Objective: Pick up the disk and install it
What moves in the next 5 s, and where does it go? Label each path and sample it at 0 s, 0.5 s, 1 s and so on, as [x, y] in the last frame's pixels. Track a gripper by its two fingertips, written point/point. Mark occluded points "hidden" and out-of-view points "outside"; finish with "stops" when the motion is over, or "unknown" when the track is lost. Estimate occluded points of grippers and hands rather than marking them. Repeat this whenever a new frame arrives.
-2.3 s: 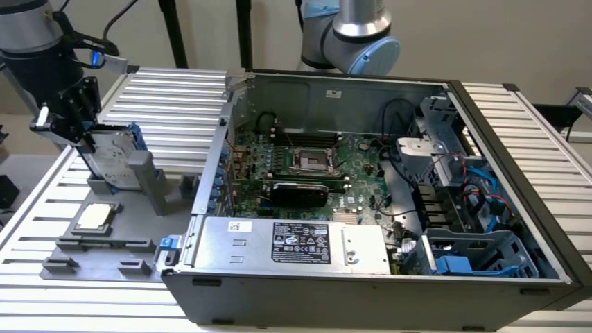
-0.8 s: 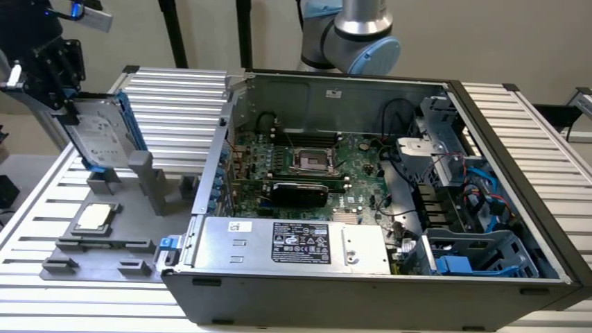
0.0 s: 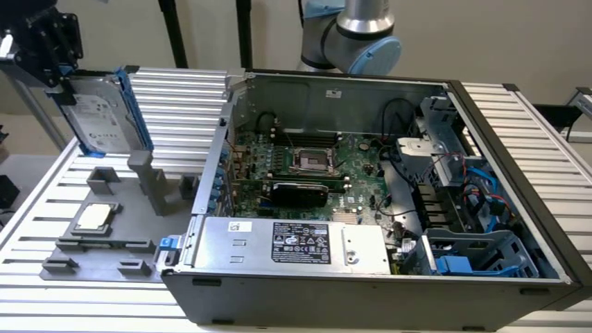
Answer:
hard disk in blue caddy: [104, 113] [111, 101] [120, 88] [129, 73] [141, 61] [153, 52] [168, 50] [184, 51] [199, 55] [215, 60] [229, 65]
gripper: [77, 93]/[69, 102] [86, 80]/[78, 89] [96, 66]/[89, 74] [107, 51]/[99, 59] [117, 36]/[110, 44] [131, 25]/[124, 33] [147, 20]/[140, 28] [163, 23]/[158, 31] [177, 27]/[172, 36] [192, 32]/[187, 41] [205, 37]/[201, 46]

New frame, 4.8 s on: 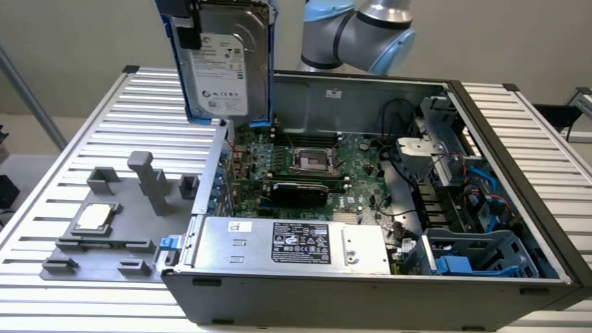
hard disk in blue caddy: [224, 63] [237, 68] [250, 74] [261, 80] [275, 86] [294, 92] [314, 96] [341, 100] [366, 103] [389, 107] [411, 111]
gripper: [200, 35]/[196, 44] [213, 39]/[209, 49] [225, 44]/[221, 54] [235, 50]/[232, 61] [247, 57]/[245, 69] [268, 62]/[267, 74] [290, 66]/[290, 78] [313, 69]/[315, 81] [336, 72]/[338, 85] [359, 76]/[363, 88] [382, 79]/[388, 93]

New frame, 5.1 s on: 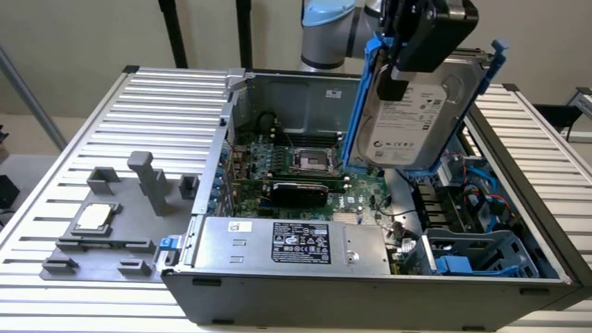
hard disk in blue caddy: [415, 112] [439, 118] [460, 126] [477, 135] [491, 146] [508, 157] [525, 167] [537, 172] stops
gripper: [387, 80]/[393, 94] [410, 85]/[417, 99] [428, 92]/[436, 106] [441, 101]/[449, 116] [456, 111]/[466, 128] [477, 122]/[489, 140] [503, 130]/[517, 149] [524, 136]/[539, 155] stops

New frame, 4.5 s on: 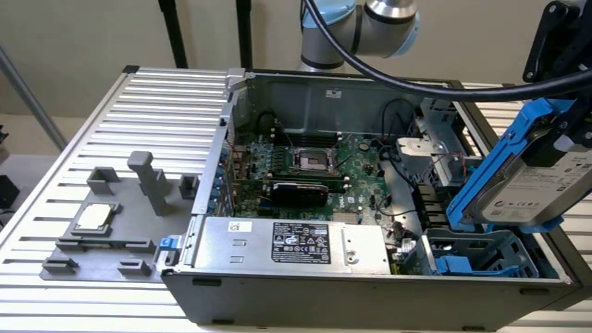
hard disk in blue caddy: [539, 173] [539, 173] [537, 175] [532, 180] [528, 185] [523, 191] [519, 195] [516, 199] [513, 203] [509, 207] [506, 210]
gripper: [525, 137]/[540, 156] [525, 137]/[540, 156] [525, 137]/[540, 156] [525, 137]/[540, 156] [520, 143]/[535, 162] [515, 151]/[528, 170] [509, 159]/[522, 178] [504, 167]/[517, 185] [503, 170]/[515, 189] [502, 173]/[514, 192] [500, 175]/[512, 194]

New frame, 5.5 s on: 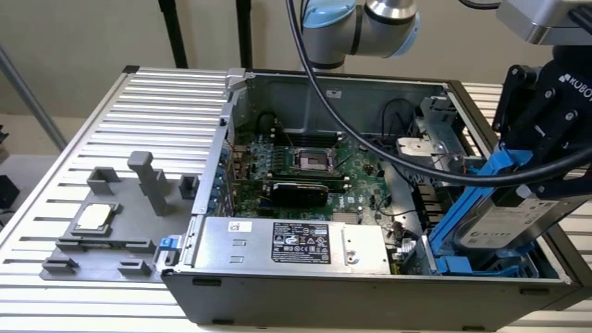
hard disk in blue caddy: [503, 214] [501, 216] [499, 217] [497, 219] [494, 222] [490, 226] [486, 230] [475, 245] [468, 256] [467, 259] [465, 262]
gripper: [497, 178]/[509, 197] [495, 180]/[506, 199] [493, 181]/[504, 200] [490, 183]/[501, 201] [487, 186]/[497, 204] [483, 189]/[493, 208] [479, 193]/[489, 211] [475, 197]/[485, 215] [471, 197]/[484, 220] [471, 198]/[484, 222] [480, 198]/[493, 221]

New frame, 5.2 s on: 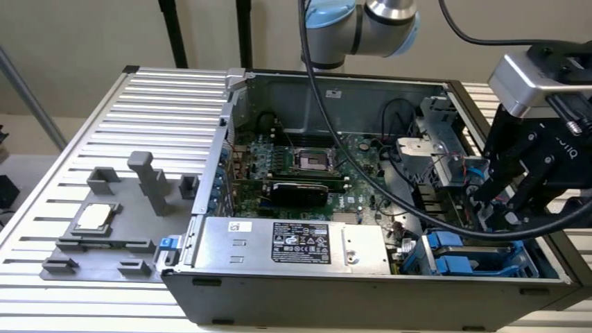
gripper: [484, 198]/[497, 221] [496, 197]/[510, 221] [514, 197]/[529, 220] [522, 199]/[537, 223] [517, 204]/[532, 227] [511, 209]/[526, 232] [500, 211]/[514, 233] [492, 201]/[508, 229] [487, 196]/[508, 231] [493, 206]/[516, 244] [500, 219]/[524, 260]

